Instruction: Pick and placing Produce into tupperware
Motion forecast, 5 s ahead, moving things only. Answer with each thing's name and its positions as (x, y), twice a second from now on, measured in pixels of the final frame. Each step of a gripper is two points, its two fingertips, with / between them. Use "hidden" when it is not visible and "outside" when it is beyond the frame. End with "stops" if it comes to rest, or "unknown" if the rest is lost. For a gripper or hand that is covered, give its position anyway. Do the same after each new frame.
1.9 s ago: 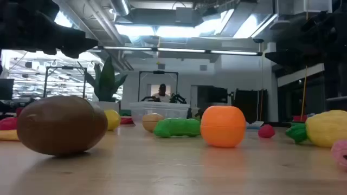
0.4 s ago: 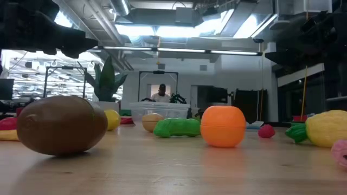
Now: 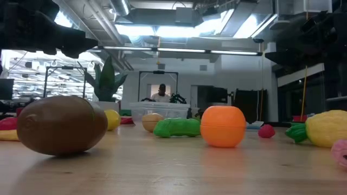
robot's left gripper: (98, 44)/(85, 37) (98, 44)/(85, 36) (98, 44)/(85, 36) (98, 44)/(85, 36) (98, 44)/(85, 36) (98, 44)/(85, 36) (98, 44)/(85, 36) (98, 44)/(85, 35) (98, 44)/(86, 36) (100, 47)/(94, 38) (110, 38)/(105, 28)
robot's right gripper: (276, 45)/(266, 56) (276, 45)/(266, 56) (276, 45)/(266, 56) (276, 44)/(266, 56) (276, 45)/(266, 56) (276, 44)/(266, 56) (276, 45)/(266, 56) (276, 44)/(266, 56) (276, 44)/(266, 56) (272, 47)/(264, 58) (267, 41)/(262, 50)

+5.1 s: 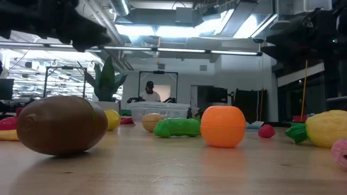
robot's left gripper: (113, 43)/(108, 35) (119, 58)/(116, 55) (112, 63)/(108, 61) (114, 63)/(110, 63) (120, 76)/(109, 80) (128, 86)/(111, 89) (117, 103)/(95, 105) (122, 105)/(100, 108) (118, 116)/(95, 118) (113, 120)/(92, 123) (113, 121)/(94, 124)
robot's right gripper: (265, 41)/(260, 50) (248, 27)/(246, 36) (231, 46)/(231, 53) (232, 49)/(230, 54) (229, 39)/(227, 45) stops

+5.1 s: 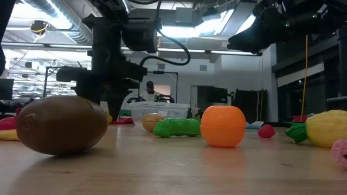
yellow toy lemon: (102, 119) (101, 119) (104, 120) (102, 120) (101, 120) (105, 119) (118, 88) (129, 54) (130, 39) (133, 36) (142, 47)
robot's left gripper: (113, 121)/(95, 124) (109, 121)/(90, 124) (103, 127)/(85, 130) (104, 127)/(89, 130) (101, 127)/(93, 130) (105, 127)/(98, 130) (123, 94)/(121, 94) (140, 53)/(140, 49) (141, 37)/(137, 30) (143, 39)/(141, 32) (150, 47)/(151, 42)
robot's right gripper: (229, 41)/(228, 47) (229, 41)/(228, 47) (229, 41)/(228, 47) (229, 41)/(228, 47) (229, 41)/(228, 47) (229, 41)/(228, 47) (229, 42)/(228, 47) (230, 46)/(229, 52) (238, 34)/(229, 44) (217, 56)/(214, 62) (208, 56)/(211, 62)

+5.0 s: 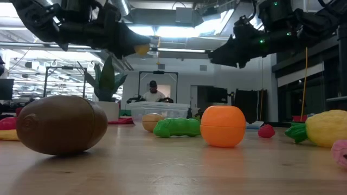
yellow toy lemon: (142, 47) (158, 55) (158, 68) (155, 77) (154, 86) (150, 100) (149, 104) (149, 107) (149, 112) (150, 116) (150, 116)
robot's left gripper: (150, 47)/(151, 42) (165, 57)/(169, 54) (162, 67)/(167, 66) (157, 76)/(162, 75) (157, 89)/(161, 88) (154, 104)/(158, 104) (152, 106)/(156, 107) (151, 110)/(154, 112) (152, 109)/(156, 111) (154, 104)/(157, 107) (163, 69)/(165, 69)
robot's right gripper: (208, 56)/(211, 62) (208, 57)/(211, 61) (209, 59)/(212, 63) (209, 59)/(212, 63) (209, 58)/(212, 62) (209, 58)/(212, 62) (209, 58)/(212, 62) (209, 58)/(212, 62) (209, 58)/(212, 62) (209, 59)/(212, 62) (217, 51)/(219, 55)

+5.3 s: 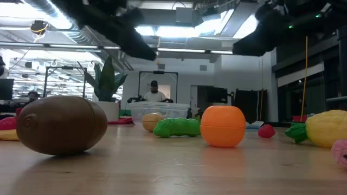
robot's left gripper: (154, 58)/(155, 55) (131, 38)/(125, 30) (122, 42)/(111, 33) (120, 39)/(106, 29) stops
robot's right gripper: (235, 46)/(233, 52) (254, 44)/(248, 53) (263, 49)/(254, 58) (263, 47)/(254, 58) (261, 58)/(255, 67) (274, 70)/(268, 79) (289, 91)/(285, 98) (276, 115)/(274, 120) (264, 124)/(264, 127) (266, 137)/(265, 137) (265, 138)/(265, 137)

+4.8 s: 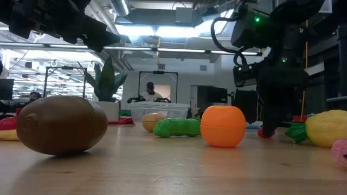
red toy strawberry: (266, 131) (264, 131) (255, 119) (241, 82) (237, 63) (237, 48) (211, 46) (179, 46) (152, 46) (142, 46) (139, 46)
robot's left gripper: (120, 39)/(106, 29) (120, 39)/(106, 29) (120, 39)/(106, 29) (123, 39)/(112, 30) (127, 31)/(122, 20) (135, 56)/(135, 42) (147, 54)/(146, 38) stops
robot's right gripper: (265, 138)/(265, 137) (265, 138)/(265, 138) (255, 122)/(255, 123) (237, 78)/(237, 80) (232, 47)/(230, 51) (233, 43)/(230, 47) (207, 42)/(204, 44) (171, 47)/(169, 49) (152, 44)/(150, 45) (138, 47)/(137, 47) (138, 49)/(137, 49)

